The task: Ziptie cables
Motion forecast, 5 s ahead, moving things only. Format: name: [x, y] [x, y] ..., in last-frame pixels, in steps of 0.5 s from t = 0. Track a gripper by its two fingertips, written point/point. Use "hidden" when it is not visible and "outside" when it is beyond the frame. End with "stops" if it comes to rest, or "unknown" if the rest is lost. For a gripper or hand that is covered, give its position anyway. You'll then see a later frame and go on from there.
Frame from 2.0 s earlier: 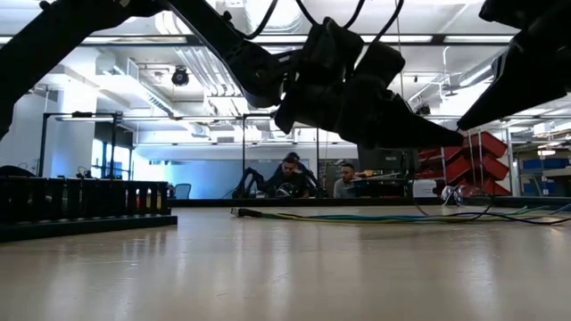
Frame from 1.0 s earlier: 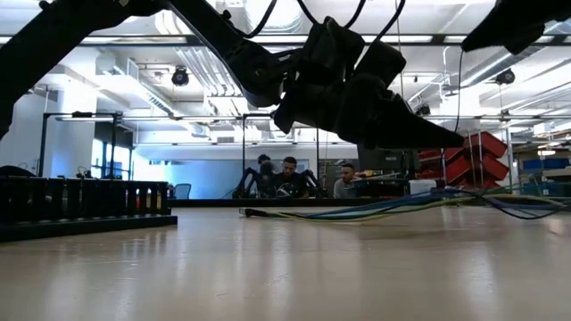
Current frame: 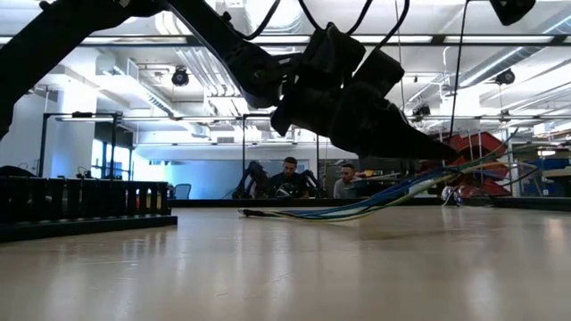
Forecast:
multicolored wire bundle: [410, 188] [410, 198] [410, 206] [410, 205] [410, 204] [410, 204] [405, 201] [396, 197] [393, 205] [389, 216] [375, 222]
black zip tie: [455, 98] [454, 147] [452, 185] [452, 185] [452, 185] [451, 185] [452, 172] [455, 141] [460, 116] [460, 128] [458, 205]
left gripper: [457, 157]/[457, 152] [456, 173]/[456, 168] [456, 185]/[456, 181] [457, 184]/[457, 180] [456, 184]/[456, 180] [456, 185]/[456, 180] [458, 177]/[458, 172] [462, 156]/[462, 151] [463, 150]/[463, 145] [455, 170]/[456, 164] [429, 173]/[431, 164]
right gripper: [470, 0]/[467, 0] [470, 33]/[466, 27] [469, 71]/[463, 61] [462, 129]/[455, 120] [452, 171]/[446, 164] [449, 177]/[445, 171] [452, 160]/[448, 154] [461, 116]/[457, 110] [466, 75]/[462, 68] [470, 55]/[465, 49] [477, 116]/[467, 110]

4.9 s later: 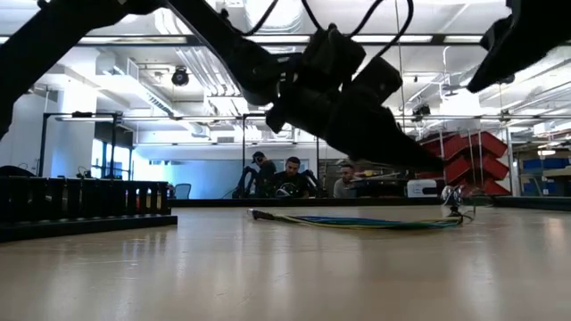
multicolored wire bundle: [375, 222] [375, 222] [352, 223] [346, 223] [348, 223] [343, 223] [344, 206] [422, 100] [449, 98] [452, 104] [445, 95]
black zip tie: [457, 203] [464, 210] [464, 212] [477, 214] [485, 216] [483, 215] [464, 177] [524, 55] [555, 31] [560, 32] [551, 34]
black slotted cable duct: [82, 199] [82, 199] [82, 199] [82, 199] [82, 199] [87, 199] [125, 193] [223, 176] [304, 194] [319, 199] [319, 199]
flat black duct cover: [87, 227] [87, 227] [87, 227] [87, 227] [87, 227] [95, 228] [107, 228] stops
left gripper: [443, 170]/[444, 162] [375, 182]/[376, 169] [295, 191]/[300, 183] [175, 167]/[184, 164] [57, 180]/[70, 175] [55, 200]/[67, 194] [171, 193]/[180, 185] [300, 169]/[307, 160] [381, 189]/[388, 179] [402, 162]/[424, 142] [362, 118]/[379, 107]
right gripper: [473, 93]/[467, 87] [495, 210]/[465, 200] [470, 219]/[453, 214] [458, 223]/[448, 221] [456, 223]/[447, 221] [450, 219]/[441, 218] [450, 177]/[442, 175] [508, 67]/[500, 63] [549, 46]/[541, 42] [557, 48]/[549, 43] [541, 48]/[534, 44]

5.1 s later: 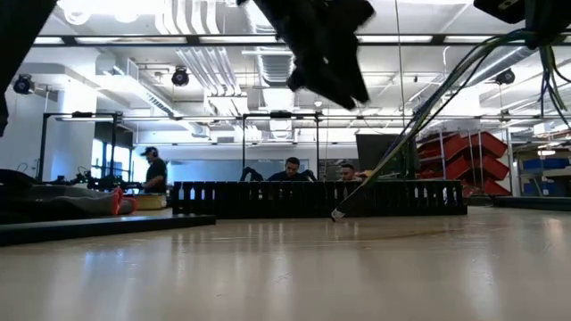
multicolored wire bundle: [443, 93] [401, 61] [308, 22] [250, 62] [219, 76] [210, 58] [335, 130] [345, 175] [334, 180] [330, 184] [336, 194]
black zip tie: [549, 34] [535, 4] [482, 49] [348, 76] [317, 91] [326, 78] [464, 117] [423, 164] [400, 169] [395, 175] [406, 178]
left gripper: [352, 109]/[367, 101] [270, 47]/[275, 44] [168, 65]/[180, 70] [93, 114]/[111, 112] [128, 111]/[145, 109] [119, 126]/[137, 122] stops
right gripper: [537, 48]/[530, 45] [500, 14]/[492, 12] [385, 0]/[379, 0] [299, 52]/[294, 46] [263, 72]/[258, 67] [258, 52]/[252, 47] [369, 124]/[363, 122] [383, 172]/[378, 170] [370, 176]/[365, 174] [370, 180]/[364, 179] [383, 189]/[377, 187]

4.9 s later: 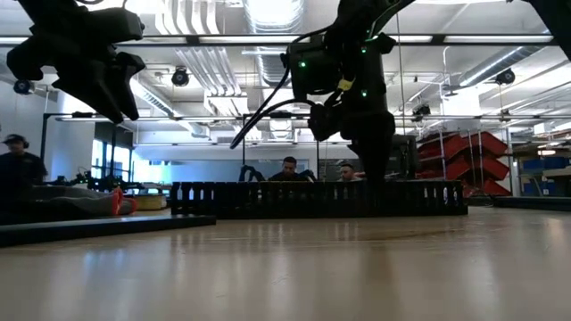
multicolored wire bundle: [332, 194] [351, 194] [351, 194] [351, 194] [352, 195] [353, 195] [350, 195] [347, 195] stops
black zip tie: [400, 185] [433, 150] [451, 128] [481, 124] [493, 141] [491, 173] [485, 191] [487, 153] [492, 106] [489, 111] [486, 115]
black slotted cable duct: [319, 199] [340, 199] [340, 199] [340, 199] [341, 199] [343, 199] [339, 199] [336, 199] stops
right gripper: [377, 192]/[372, 190] [405, 177]/[396, 173] [422, 123]/[416, 121] [447, 144]/[440, 142] [457, 167]/[450, 164] [458, 191]/[450, 189] [454, 205]/[446, 202] [462, 186]/[455, 182] [476, 162]/[469, 159] [472, 161]/[465, 157] [468, 159]/[461, 155]

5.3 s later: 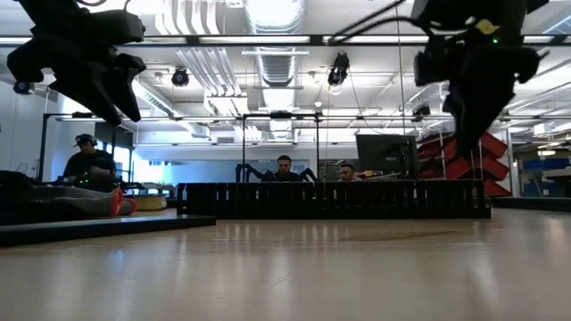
multicolored wire bundle: [345, 195] [345, 195] [345, 195] [345, 195] [345, 195] [345, 195] [345, 195] [345, 195] [341, 195] [334, 195] [330, 195]
black zip tie: [484, 118] [453, 100] [455, 103] [464, 115] [478, 136] [485, 142] [493, 170] [493, 170] [492, 174] [489, 178] [478, 180]
black slotted cable duct: [334, 200] [334, 200] [334, 200] [334, 200] [334, 200] [334, 200] [334, 200] [334, 200] [329, 200] [321, 200] [316, 200]
left gripper: [120, 125]/[138, 121] [120, 125]/[138, 121] [119, 125]/[140, 121] [119, 125]/[139, 121] [181, 85]/[187, 79] [182, 89]/[187, 84] [183, 90]/[189, 86] [183, 90]/[189, 86] [183, 89]/[189, 86] [183, 89]/[189, 86] [210, 77]/[216, 66]
right gripper: [466, 158]/[459, 154] [433, 129]/[427, 125] [447, 115]/[443, 112] [466, 121]/[460, 118] [483, 143]/[476, 140] [487, 157]/[481, 154] [495, 184]/[487, 181] [494, 183]/[486, 181] [489, 185]/[481, 182] [482, 186]/[474, 183] [472, 186]/[465, 184]

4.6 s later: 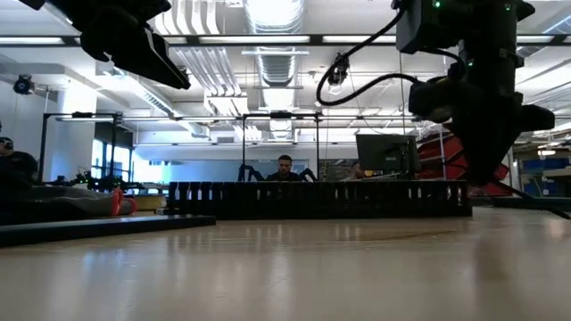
black zip tie: [489, 179] [476, 180] [463, 181] [458, 181] [458, 181] [457, 176] [459, 171] [462, 167] [462, 167] [455, 167] [435, 169]
black slotted cable duct: [319, 200] [315, 200] stops
left gripper: [183, 89]/[189, 86] [216, 74]/[223, 61] [250, 58]/[256, 37] [273, 72]/[280, 52] [286, 101]/[295, 86] [298, 125]/[309, 116] [335, 161]/[344, 156] [369, 189]/[378, 185] [344, 168]/[368, 166] [341, 201]/[352, 196] [339, 201]/[350, 196]
right gripper: [481, 186]/[473, 184] [470, 186]/[463, 184] [459, 186]/[453, 184] [455, 186]/[449, 184] [454, 186]/[448, 184] [452, 177]/[446, 174] [452, 173]/[446, 170] [454, 173]/[448, 170] [455, 173]/[449, 170] [451, 174]/[445, 171] [444, 175]/[437, 170]

